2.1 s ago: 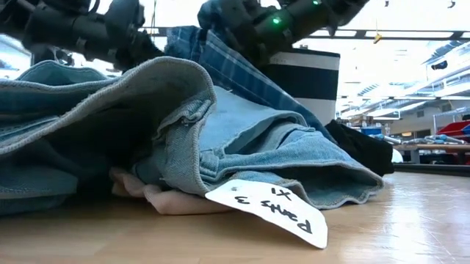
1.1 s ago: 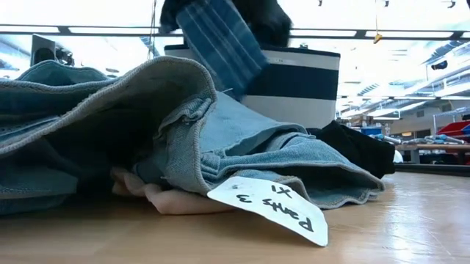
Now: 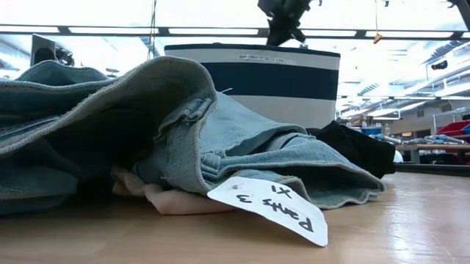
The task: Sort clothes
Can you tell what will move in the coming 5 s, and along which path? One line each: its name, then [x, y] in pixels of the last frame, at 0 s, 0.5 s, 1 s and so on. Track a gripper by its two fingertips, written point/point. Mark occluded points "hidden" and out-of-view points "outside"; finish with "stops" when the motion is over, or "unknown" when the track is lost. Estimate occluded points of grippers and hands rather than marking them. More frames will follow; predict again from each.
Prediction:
left gripper: outside [133, 15]/[90, 22] [120, 30]/[92, 38] [124, 29]/[96, 41] [123, 24]/[95, 38] [79, 15]/[44, 26] [43, 21]/[7, 28] [32, 30]/[1, 35] [30, 37]/[0, 42] [31, 60]/[4, 62] outside
right gripper: [269, 47]/[275, 48] [286, 43]/[289, 44] outside outside [298, 65]/[304, 68] [294, 82]/[300, 85] [277, 87]/[283, 92] [266, 91]/[271, 96] [262, 97]/[266, 104] [260, 100]/[264, 108] [260, 99]/[265, 109]

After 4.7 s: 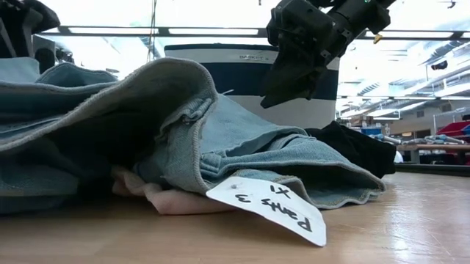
light blue jeans: [165, 138] [165, 138] [165, 137] [164, 135] [164, 133] [160, 128] [156, 111] [155, 106] [153, 104] [153, 112] [154, 115]
small pink garment: [180, 191] [180, 191] [180, 191] [180, 191] [181, 190] [184, 189] [175, 191] [167, 191] [166, 191] [186, 187] [192, 185]
left gripper: [32, 73]/[7, 75] outside outside [63, 70]/[56, 72] [101, 69]/[94, 71] [127, 67]/[120, 70] [148, 48]/[142, 50] [151, 39]/[145, 42] [153, 41]/[146, 44] [158, 44]/[151, 47] [161, 46]/[154, 49]
right gripper: [260, 100]/[264, 108] [260, 99]/[266, 109] [260, 97]/[266, 110] [258, 97]/[263, 109] [258, 98]/[261, 111] [231, 131]/[234, 138] [173, 54]/[176, 60] [170, 38]/[173, 46] [163, 23]/[166, 44] [161, 37]/[171, 59] [164, 46]/[175, 63]

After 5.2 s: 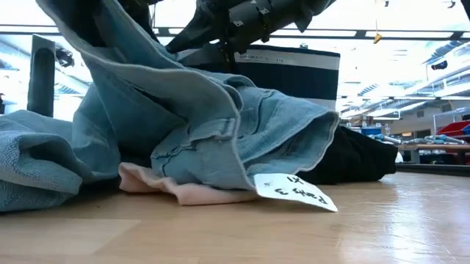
light blue jeans: [154, 115] [154, 115] [146, 102] [136, 89] [125, 77] [106, 77] [126, 105] [135, 113] [136, 117] stops
small pink garment: [193, 185] [195, 184] [195, 182] [196, 180] [196, 178] [200, 178] [225, 176] stops
left gripper: [162, 47]/[155, 50] [153, 39]/[142, 44] [136, 41]/[120, 50] [118, 45]/[98, 57] [102, 50]/[77, 64] [95, 65]/[58, 76] [105, 71]/[55, 81] [105, 70]/[54, 79] [105, 70]/[54, 80] [105, 75]/[54, 82] [106, 81]/[54, 84]
right gripper: [166, 48]/[176, 63] [165, 50]/[171, 58] outside outside outside outside outside [263, 31]/[267, 35] [247, 74]/[252, 78] [260, 58]/[277, 62] [275, 37]/[305, 40]

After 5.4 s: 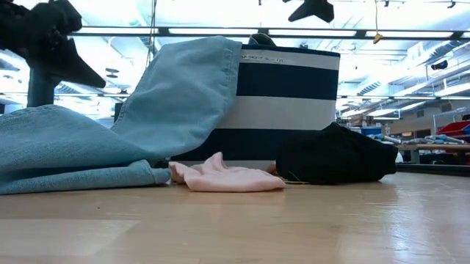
light blue jeans: [136, 117] [136, 117] [136, 117] [136, 117] [136, 117] [136, 117] [137, 116] [141, 101] [156, 82] [192, 82] [195, 93]
left gripper: [106, 85]/[54, 87] [112, 86]/[59, 89] [118, 96]/[70, 99] [125, 122]/[91, 119] [125, 136]/[104, 134] [123, 136]/[114, 136] [138, 107]/[131, 109] outside outside [222, 9]/[215, 10] [234, 41]/[228, 43]
right gripper: [288, 20]/[329, 22] outside outside [257, 35]/[267, 57] [257, 32]/[265, 55] [257, 27]/[264, 51] [257, 27]/[263, 51] [257, 26]/[263, 50] [257, 26]/[263, 50] [257, 28]/[263, 51] [258, 32]/[265, 54]

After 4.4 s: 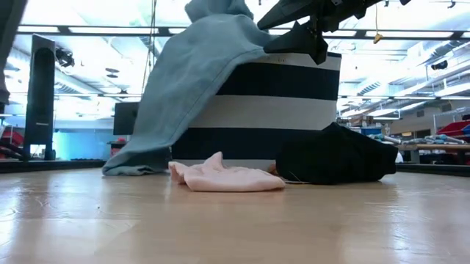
light blue jeans: [191, 79] [195, 92] [195, 97] stops
left gripper: [218, 2]/[211, 4] [236, 35]/[229, 37] [228, 65]/[222, 67] [226, 85]/[217, 87] [241, 57]/[207, 62] [230, 34]/[193, 38] [178, 11]/[140, 15] [142, 57]/[98, 58] [133, 87]/[125, 92] [144, 96]/[133, 97] [150, 110]/[135, 110]
right gripper: [257, 26]/[263, 50] [258, 32]/[265, 54] [258, 32]/[264, 54] [258, 32]/[264, 54] [258, 32]/[264, 54] [268, 48]/[277, 68] [275, 59]/[283, 75] [283, 90]/[289, 108] [257, 126]/[266, 142] [250, 124]/[258, 138] [244, 106]/[254, 125]

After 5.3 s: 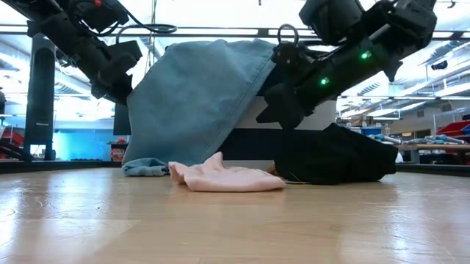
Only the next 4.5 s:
light blue jeans: [195, 97] [189, 98] [164, 84] [140, 70] [176, 66] [212, 63] [241, 60] [241, 60] [238, 60] [233, 60]
small pink garment: [225, 176] [225, 176] [240, 177] [255, 178] stops
left gripper: [147, 109]/[138, 111] [148, 90]/[140, 96] [153, 51]/[145, 56] [158, 11]/[151, 16] [177, 10]/[158, 17] [197, 9]/[166, 18] [206, 11]/[166, 21] [174, 23]/[134, 37] [155, 41]/[116, 65] [148, 53]/[111, 81]
right gripper: [246, 99]/[257, 120] [217, 107]/[227, 122] [192, 66]/[200, 78] [167, 26]/[174, 33] [204, 27]/[213, 36] [241, 29]/[252, 40] [270, 33]/[282, 44] [268, 43]/[280, 49] [255, 38]/[263, 43] [235, 41]/[241, 47]

